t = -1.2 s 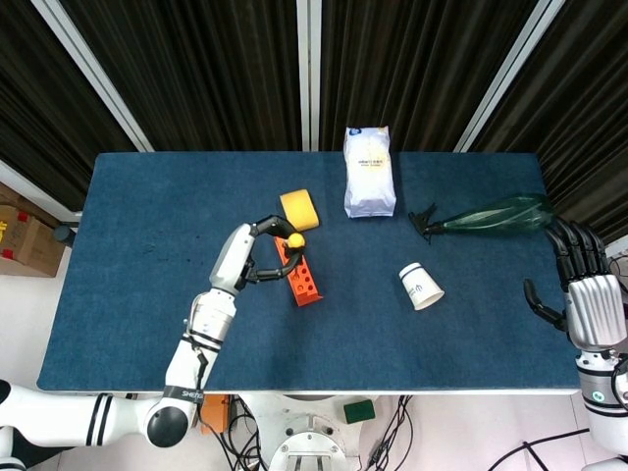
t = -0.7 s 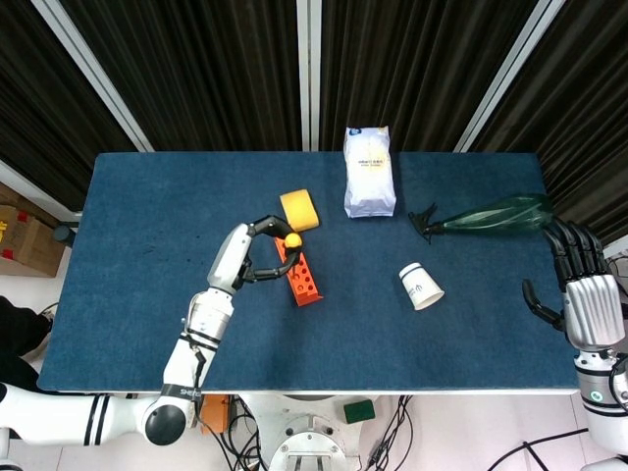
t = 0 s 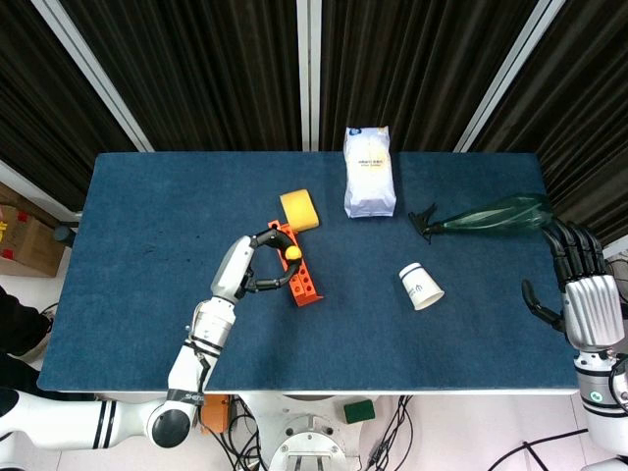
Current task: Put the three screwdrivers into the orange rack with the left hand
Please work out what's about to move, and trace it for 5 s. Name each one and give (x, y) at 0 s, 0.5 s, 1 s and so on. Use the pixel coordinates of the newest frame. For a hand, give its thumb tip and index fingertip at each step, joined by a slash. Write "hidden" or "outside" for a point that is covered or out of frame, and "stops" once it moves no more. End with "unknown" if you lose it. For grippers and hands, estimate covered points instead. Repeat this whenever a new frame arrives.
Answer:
yellow-capped screwdriver: (293, 260) (294, 264) (294, 266) (294, 268) (294, 272) (297, 278) stops
left robot hand: (296, 266)/(293, 246) (296, 270)/(293, 250) (296, 272)/(294, 252) (296, 274)/(296, 252) (296, 278)/(296, 257) (297, 284)/(298, 265) (298, 287)/(299, 268) (299, 287)/(299, 268) (299, 287)/(302, 262) (290, 285)/(296, 259) (253, 270)/(257, 243)

